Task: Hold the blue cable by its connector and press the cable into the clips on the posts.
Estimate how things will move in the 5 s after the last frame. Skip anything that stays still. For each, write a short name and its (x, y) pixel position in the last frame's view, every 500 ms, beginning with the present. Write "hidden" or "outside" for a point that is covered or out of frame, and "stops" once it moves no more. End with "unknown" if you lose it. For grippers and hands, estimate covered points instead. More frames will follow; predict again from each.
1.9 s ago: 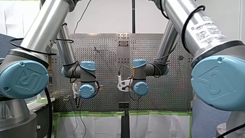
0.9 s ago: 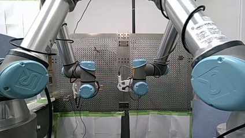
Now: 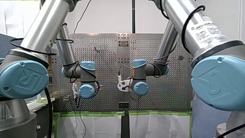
blue cable: (94, 98) (94, 98) (94, 98) (94, 98) (94, 98) (94, 98) (94, 98) (94, 98) (94, 98) (93, 101) (93, 106)
robot's left gripper: (96, 84) (96, 84) (96, 84) (96, 84) (96, 84) (96, 84) (96, 84) (96, 84) (96, 84) (96, 86) (93, 96)
robot's right gripper: (131, 82) (131, 82) (131, 82) (131, 82) (131, 82) (131, 82) (131, 82) (131, 82) (131, 82) (131, 83) (133, 98)

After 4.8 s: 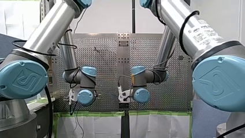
blue cable: (93, 104) (93, 106) (92, 102) (90, 96) (87, 92) (85, 88) (84, 85) stops
robot's left gripper: (93, 93) (93, 96) (94, 90) (91, 84) (87, 76) (86, 63) (85, 55) (86, 51) (85, 49) stops
robot's right gripper: (132, 93) (133, 99) (128, 87) (125, 72) (125, 65) (122, 61) (119, 56) (115, 56) (114, 55) (115, 50) (116, 50)

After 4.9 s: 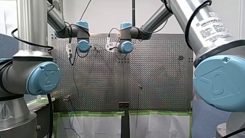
robot's left gripper: (85, 48) (87, 47) (88, 49) (88, 51) (88, 49) (90, 50) (89, 50) (88, 51) (86, 53) (86, 52) (89, 53)
robot's right gripper: (116, 49) (116, 49) (117, 51) (117, 53) (118, 52) (119, 54) (124, 54) stops

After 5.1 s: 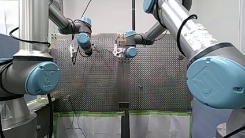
robot's left gripper: (90, 52) (93, 47) (94, 47) (94, 47) (96, 47) (99, 50) (102, 49) (102, 46) (101, 44) (103, 45) (109, 52)
robot's right gripper: (123, 54) (122, 54) (122, 54) (122, 54) (122, 54) (122, 54) (122, 54) (122, 54) (122, 54) (123, 55) (129, 63)

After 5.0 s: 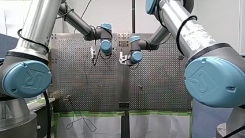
blue cable: (90, 83) (90, 82) (91, 82) (92, 83) (93, 83) (94, 84) (95, 84) (96, 85) (98, 85) stops
robot's left gripper: (109, 52) (114, 61) (118, 72) (123, 81) (126, 83) (129, 86) (128, 90) (129, 92) (131, 89) (135, 92) (135, 90)
robot's right gripper: (129, 63) (133, 71) (138, 72) (142, 78) (147, 84) (148, 86) (150, 87) (151, 90) (157, 91) (153, 90) (154, 90)

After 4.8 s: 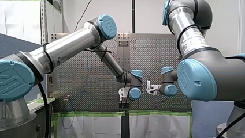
robot's left gripper: (136, 90) (137, 90) (137, 90) (139, 90) (138, 90) (138, 88) (137, 87) (137, 86) (136, 85) (134, 85) (132, 86)
robot's right gripper: (153, 90) (155, 89) (156, 89) (156, 88) (156, 88) (156, 87) (156, 86) (156, 87) (157, 84) stops

